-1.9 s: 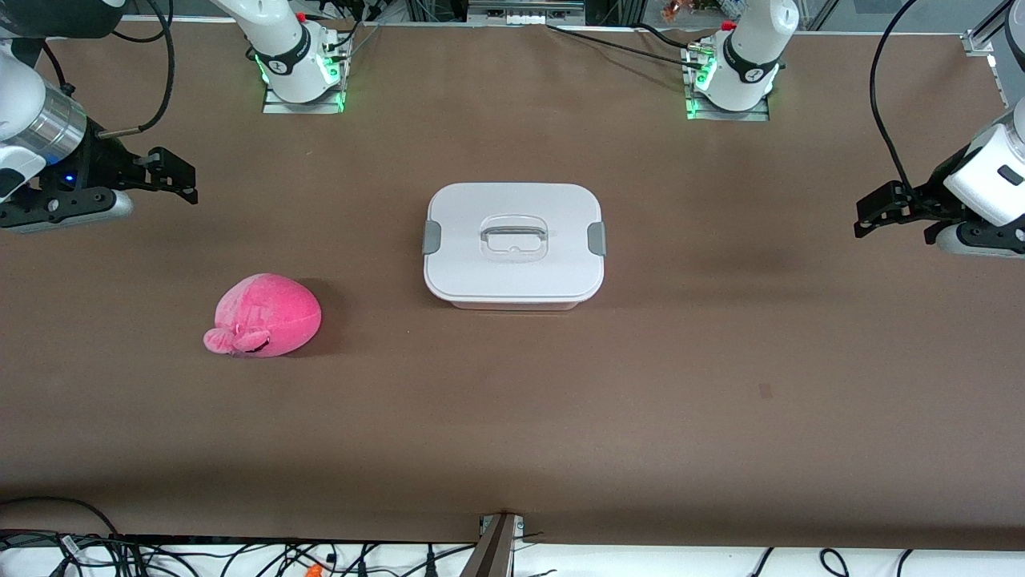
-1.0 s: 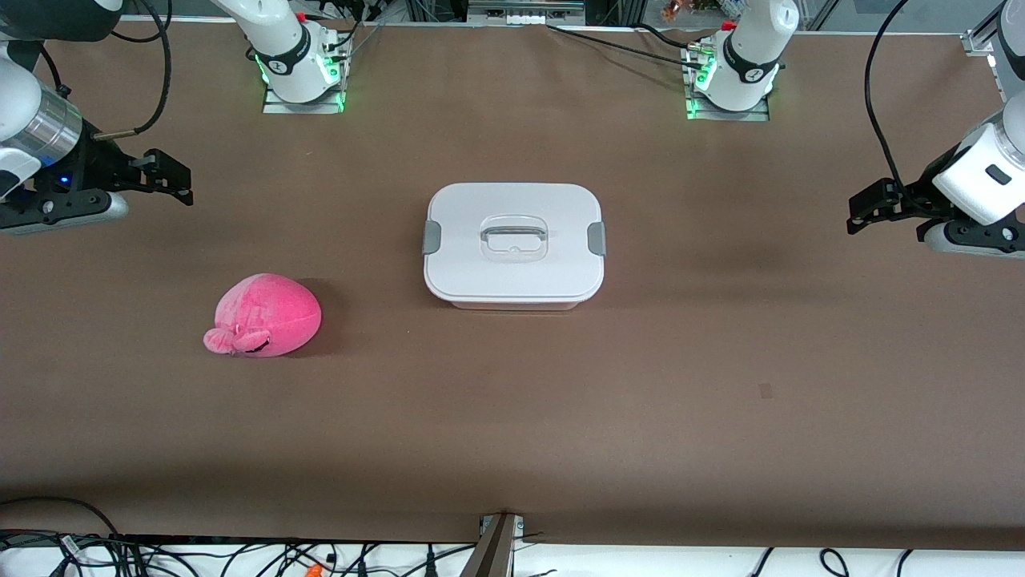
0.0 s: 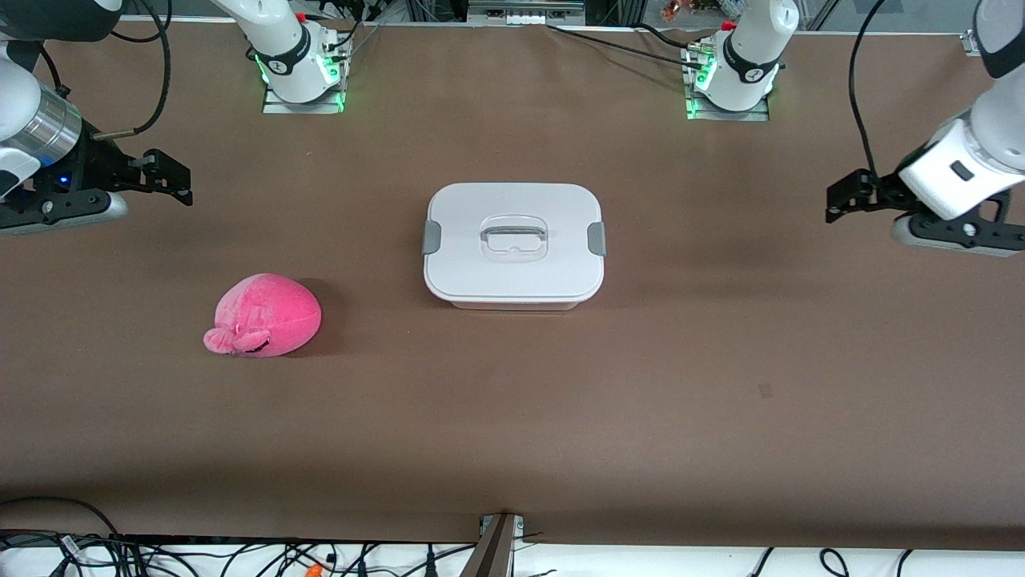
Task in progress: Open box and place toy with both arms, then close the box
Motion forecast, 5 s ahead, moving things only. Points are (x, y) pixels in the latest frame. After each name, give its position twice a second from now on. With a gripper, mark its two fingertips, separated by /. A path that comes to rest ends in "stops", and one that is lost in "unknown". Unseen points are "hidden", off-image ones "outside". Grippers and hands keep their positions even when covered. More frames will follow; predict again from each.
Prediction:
white box lid with grey handle: (514, 242) (514, 242) (514, 242) (514, 242) (514, 242) (514, 242) (515, 241) (536, 227) (642, 222) (781, 260) (798, 264)
pink plush toy: (264, 316) (264, 316) (264, 316) (264, 316) (264, 316) (264, 316) (264, 316) (265, 316) (292, 310) (377, 280) (417, 272)
robot's left gripper: (829, 216)/(893, 225) (728, 177)/(786, 201) (595, 162)/(631, 205) (546, 186)/(556, 235) (527, 194)/(534, 238) (518, 219)/(520, 246) (517, 230)/(517, 233) (531, 214)/(531, 217) (637, 207)/(638, 210) (804, 255)/(804, 259) (833, 264)/(833, 268)
robot's right gripper: (124, 210)/(187, 200) (122, 211)/(186, 201) (139, 241)/(200, 230) (167, 267)/(223, 258) (201, 299)/(252, 290) (228, 313)/(274, 306) (240, 310)/(266, 306) (246, 310)/(252, 309) (256, 308)/(260, 305) (384, 255)/(386, 251) (468, 216)/(469, 212)

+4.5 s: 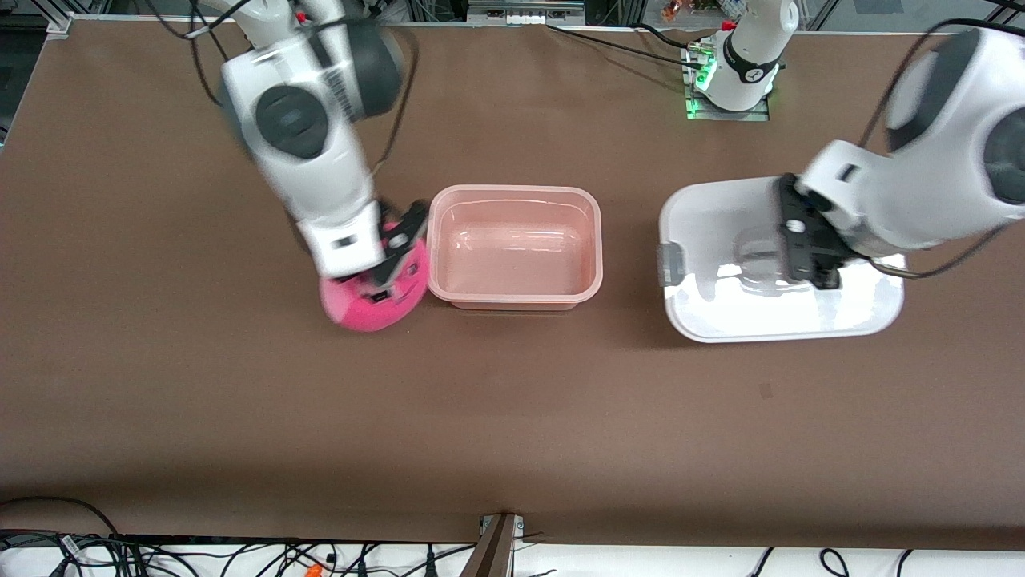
white box lid with grey handle: (780, 260) (797, 263) (814, 267) (831, 271) (827, 271) (823, 271) (762, 265) (623, 251) (558, 243) (517, 239) (514, 243)
pink plush toy: (373, 280) (414, 273) (455, 266) (496, 258) (504, 257) (513, 256) (517, 255) (517, 255) hidden hidden hidden
robot's left gripper: (792, 252)/(792, 256) (834, 264)/(835, 268) (834, 265)/(834, 269) (841, 266)/(842, 270) (841, 266)/(842, 270) (840, 266)/(841, 270) (786, 258)/(786, 262) (631, 246)/(631, 249) (530, 226)/(530, 229) (520, 230)/(519, 233) (515, 232)/(515, 235)
robot's right gripper: (370, 262)/(373, 257) (466, 215)/(467, 211) (487, 230)/(487, 226) (501, 258)/(506, 235) (511, 264)/(522, 227) (457, 298)/(487, 258) (239, 291)/(296, 260) (131, 200)/(193, 190) (115, 190)/(182, 188) (100, 192)/(169, 192) (110, 186)/(179, 184)

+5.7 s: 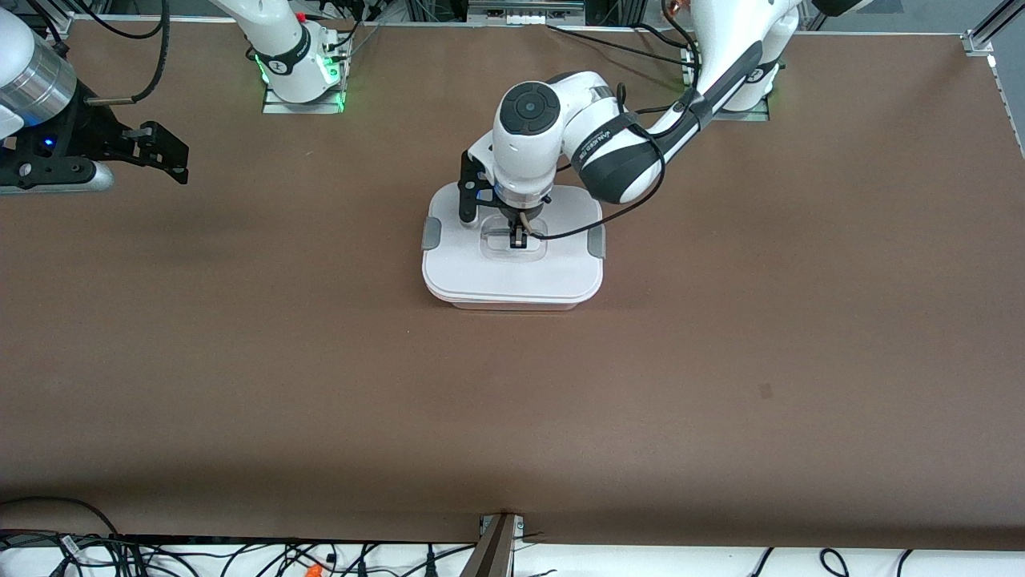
robot's left gripper: (517, 232)/(517, 235) (518, 233)/(518, 236) (518, 233)/(518, 237) (518, 234)/(518, 237) (519, 229)/(521, 244) (540, 194)/(553, 238) (639, 203)/(676, 250) (752, 197)/(807, 235) (826, 204)/(893, 218) (817, 210)/(884, 217) (817, 217)/(882, 218)
robot's right gripper: (113, 181)/(182, 178) (113, 180)/(182, 178) (115, 180)/(184, 177) (128, 180)/(197, 175) stops

